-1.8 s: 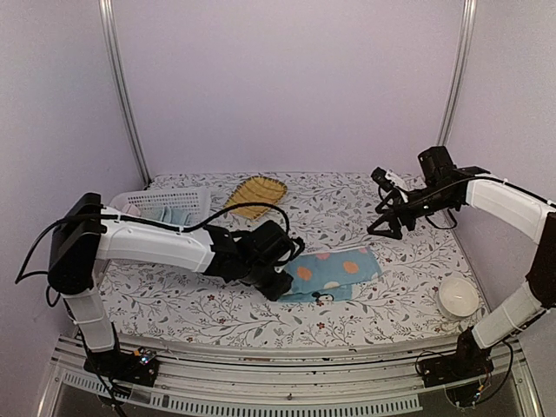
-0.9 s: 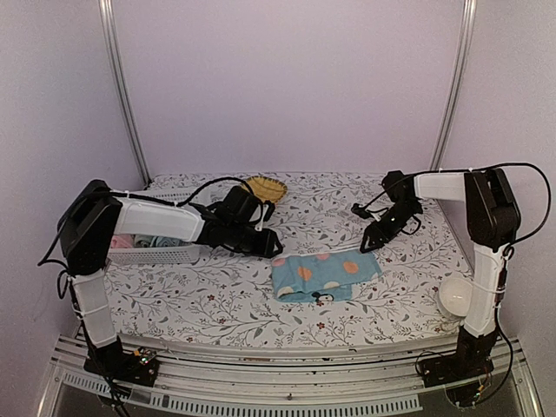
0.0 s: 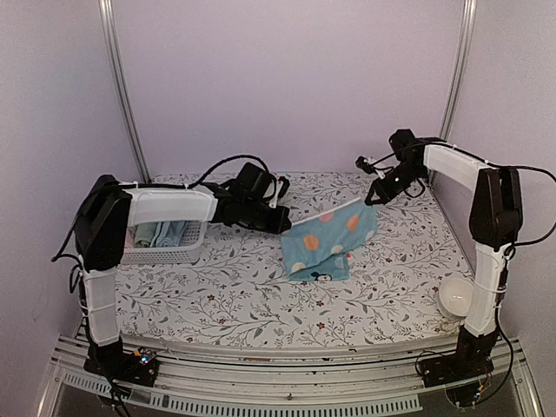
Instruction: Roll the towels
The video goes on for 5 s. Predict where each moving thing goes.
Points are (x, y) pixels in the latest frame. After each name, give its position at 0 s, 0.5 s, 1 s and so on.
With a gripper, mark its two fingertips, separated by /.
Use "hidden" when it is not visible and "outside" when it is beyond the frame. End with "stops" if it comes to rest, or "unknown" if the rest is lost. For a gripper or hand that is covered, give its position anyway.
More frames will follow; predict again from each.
blue polka-dot towel: (325, 242) (314, 264) (306, 279) (306, 279) (306, 277) (307, 275) (314, 267) (319, 262) (318, 261) (320, 252) (324, 226)
robot's left gripper: (289, 226)/(289, 226) (301, 248)/(307, 250) (280, 253)/(290, 259) (238, 255)/(251, 261) (233, 256)/(247, 262) (226, 253)/(241, 258) (237, 228)/(249, 228) (236, 233)/(246, 234) (233, 233)/(242, 234) (239, 232)/(239, 232) (237, 162)/(237, 162)
robot's right gripper: (368, 202)/(368, 202) (393, 249)/(395, 244) (387, 243)/(391, 232) (371, 230)/(376, 222) (363, 233)/(365, 229) (379, 226)/(379, 226) (391, 214)/(391, 214) (389, 219)/(389, 219) (388, 219)/(388, 219) (388, 219)/(389, 219) (410, 164)/(411, 164)

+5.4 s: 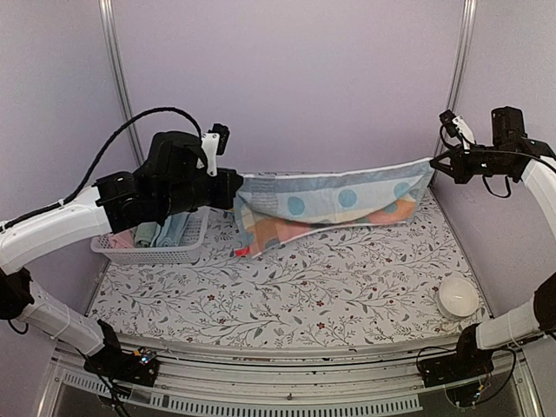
blue polka-dot towel: (328, 202) (329, 247) (328, 255) (328, 255) (330, 261) (331, 271) stops
robot's left gripper: (240, 180)/(240, 180) (247, 205)/(248, 205) (249, 225)/(256, 226) (245, 279)/(247, 279) (249, 299)/(249, 299) (246, 317)/(250, 319) (236, 255)/(252, 256) (240, 252)/(255, 253) (238, 252)/(252, 253) (237, 246)/(250, 245) (240, 246)/(249, 246)
robot's right gripper: (432, 162)/(432, 162) (415, 206)/(416, 205) (408, 214)/(415, 210) (408, 263)/(412, 258) (411, 271)/(415, 266) (418, 269)/(422, 263) (396, 214)/(401, 210) (386, 221)/(392, 219) stops

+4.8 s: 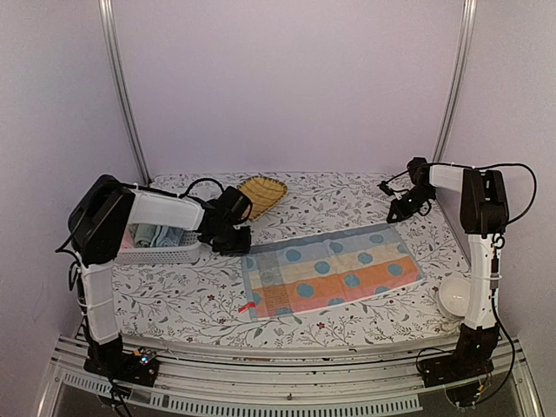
blue polka-dot towel: (331, 270) (332, 269) (329, 259) (330, 264) (330, 271) (331, 276) (331, 279) (332, 279) (332, 278) (335, 273) (338, 267)
robot's left gripper: (237, 249)/(247, 248) (247, 245)/(247, 245) (249, 218)/(249, 218) (248, 243)/(248, 243) (249, 259)/(249, 259) (249, 276)/(249, 276) (250, 293)/(255, 295) (252, 286)/(261, 292) (252, 281)/(255, 282) (259, 278)/(262, 278) (262, 276)/(265, 276)
robot's right gripper: (389, 220)/(390, 220) (389, 220)/(390, 220) (398, 202)/(399, 202) (404, 222)/(404, 221) (410, 235)/(411, 235) (415, 250)/(415, 250) (416, 263)/(418, 261) (416, 250)/(420, 244) (403, 250)/(406, 248) (400, 234)/(404, 232) (407, 232)/(413, 230)

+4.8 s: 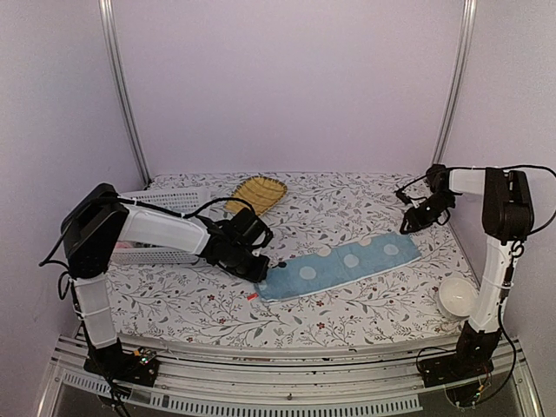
blue polka-dot towel: (338, 267) (338, 267) (338, 267) (356, 257) (352, 258) (342, 260) (335, 263) (330, 267) (329, 267) (327, 267) (325, 267)
robot's left gripper: (262, 276)/(265, 276) (262, 276)/(265, 276) (262, 275)/(265, 276) (261, 274)/(266, 275) (264, 275)/(269, 276) (268, 278)/(273, 279) (273, 278)/(277, 280) (277, 277)/(282, 279) stops
robot's right gripper: (402, 231)/(409, 229) (408, 241)/(414, 239) (411, 243)/(412, 243) (424, 225)/(425, 225) (413, 226)/(414, 226) (387, 232)/(387, 232) (362, 238)/(362, 238) (336, 254)/(336, 254) (312, 256)/(312, 256) (300, 264)/(300, 264) (293, 262)/(297, 264)

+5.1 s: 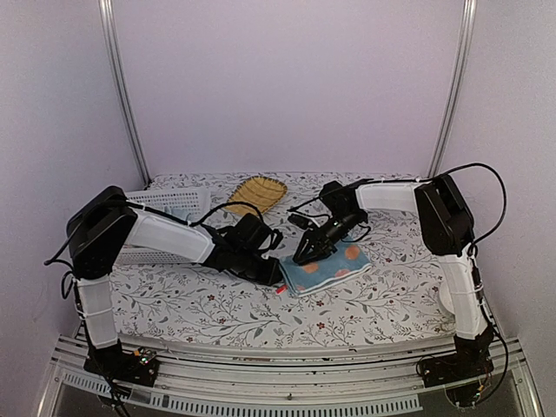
blue polka-dot towel: (324, 267) (323, 266) (321, 268) (313, 276) (305, 283) (312, 280) (325, 274) (325, 274) (325, 273) (326, 268) (328, 263)
robot's left gripper: (277, 278)/(281, 279) (289, 250)/(292, 250) (295, 276)/(298, 276) (284, 271)/(287, 272) (285, 250)/(288, 251) (293, 262)/(295, 263) (317, 244)/(320, 246) (331, 284)/(331, 284) (329, 307)/(329, 307) (321, 288)/(322, 289) (320, 276)/(324, 280)
robot's right gripper: (295, 261)/(299, 264) (324, 231)/(327, 231) (340, 248)/(342, 248) (349, 268)/(350, 267) (337, 284)/(338, 282) (353, 257)/(354, 255) (365, 241)/(367, 239) (347, 223)/(348, 222) (323, 250)/(323, 250) (332, 242)/(333, 242) (338, 213)/(341, 213)

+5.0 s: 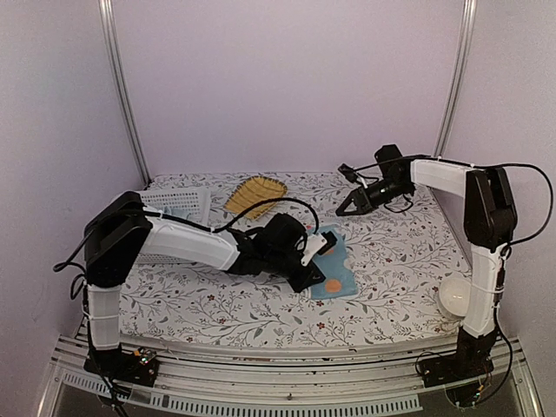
robot's left gripper: (320, 276)/(324, 280) (302, 270)/(312, 285) (292, 273)/(301, 287) (288, 274)/(299, 286) (288, 274)/(299, 286) (286, 279)/(295, 291) (320, 291)/(325, 307) (325, 291)/(328, 306) (328, 287)/(331, 303) (327, 298)/(328, 306) (330, 308)/(330, 308)
robot's right gripper: (338, 213)/(341, 213) (359, 194)/(371, 180) (356, 276)/(356, 265) (347, 291)/(346, 281) (345, 299)/(344, 289) (343, 297)/(343, 295) (342, 292)/(342, 291) (344, 296)/(344, 295) (345, 298)/(345, 297) (345, 298)/(345, 297) (349, 304)/(349, 304)

